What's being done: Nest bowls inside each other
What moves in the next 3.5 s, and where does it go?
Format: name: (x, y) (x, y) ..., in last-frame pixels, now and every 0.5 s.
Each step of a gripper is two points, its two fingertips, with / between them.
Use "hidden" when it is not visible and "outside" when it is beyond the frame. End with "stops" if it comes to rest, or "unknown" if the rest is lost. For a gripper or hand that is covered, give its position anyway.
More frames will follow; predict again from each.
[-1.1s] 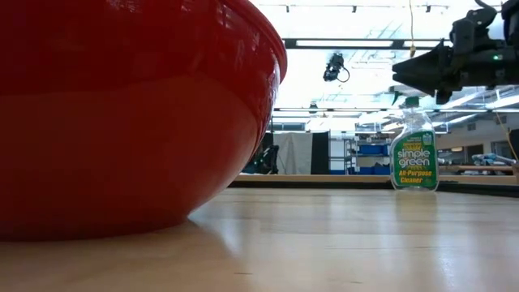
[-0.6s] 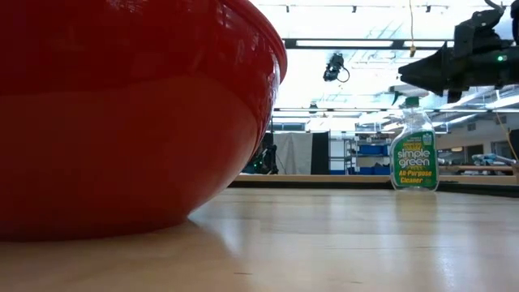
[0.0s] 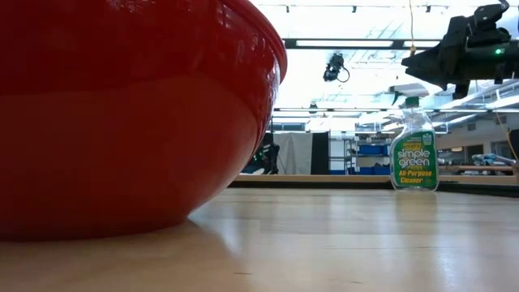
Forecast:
robot's left gripper: (98, 41)/(70, 29) (112, 34)/(95, 24) (123, 45)/(110, 34) stops

